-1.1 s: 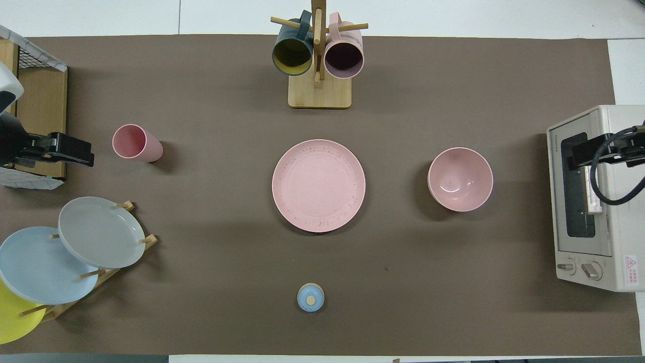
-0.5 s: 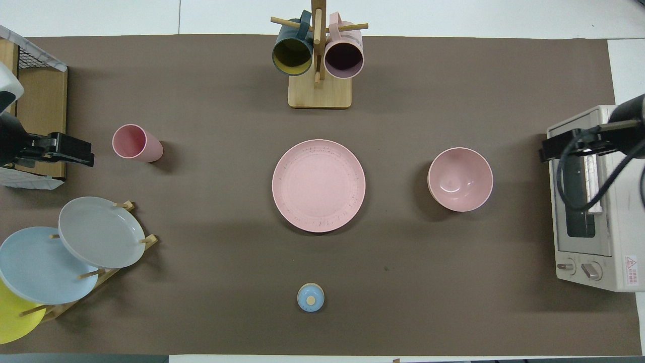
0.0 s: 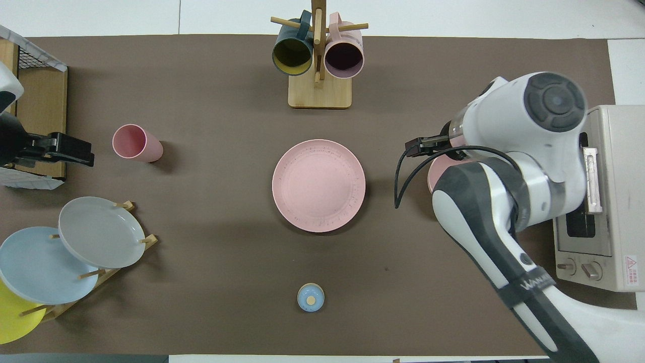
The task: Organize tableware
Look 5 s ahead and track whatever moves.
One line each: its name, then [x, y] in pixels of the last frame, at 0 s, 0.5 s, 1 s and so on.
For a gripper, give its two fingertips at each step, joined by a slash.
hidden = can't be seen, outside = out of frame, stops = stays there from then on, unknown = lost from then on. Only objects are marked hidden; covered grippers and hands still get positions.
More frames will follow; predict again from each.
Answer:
pink bowl: [461, 179] [461, 179] [461, 179] hidden hidden [313, 180] [313, 183] stops
pink cup: [137, 143] [137, 143] [137, 143] [137, 143] [137, 143] [137, 143] [137, 143] [137, 143] [137, 143] [129, 131] [185, 125]
robot's left gripper: [87, 159]/[31, 160] [89, 160]/[33, 161] [98, 154]/[45, 156] [99, 154]/[46, 156] [102, 147]/[50, 150] [145, 122]/[104, 125] [157, 125]/[119, 129] [164, 133]/[128, 138] [152, 140]/[140, 141] [143, 129]/[141, 129] [206, 115]/[204, 116]
robot's right gripper: [452, 148]/[412, 153] [436, 169]/[401, 173] [433, 175]/[411, 178] [429, 177]/[426, 178] [351, 175]/[349, 176] [280, 186]/[278, 186] [284, 186]/[282, 186] [291, 185]/[287, 185] [361, 146]/[322, 147] [527, 143]/[470, 149] [582, 146]/[526, 155]

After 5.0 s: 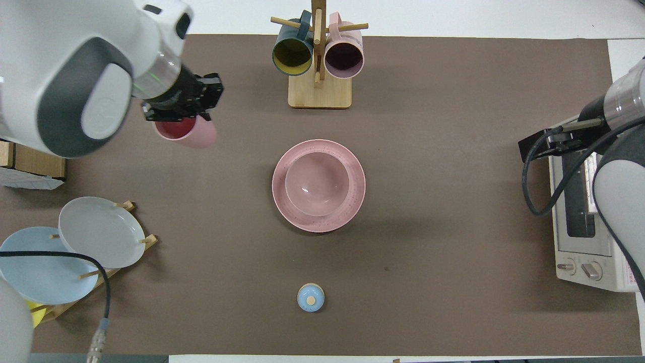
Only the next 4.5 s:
pink cup: [185, 125] [289, 158] hidden hidden hidden [319, 183] stops
robot's left gripper: [206, 115]/[204, 116] [315, 148]/[313, 149] [328, 171]/[326, 172] [330, 175]/[328, 176] [332, 169]/[316, 177] [266, 121]/[225, 142] [100, 126]/[44, 138] [91, 171]/[37, 178] [84, 160]/[27, 166] [85, 179]/[29, 184]
robot's right gripper: [582, 146]/[526, 155] [589, 151]/[534, 158] [594, 152]/[538, 159] [619, 156]/[561, 159] stops

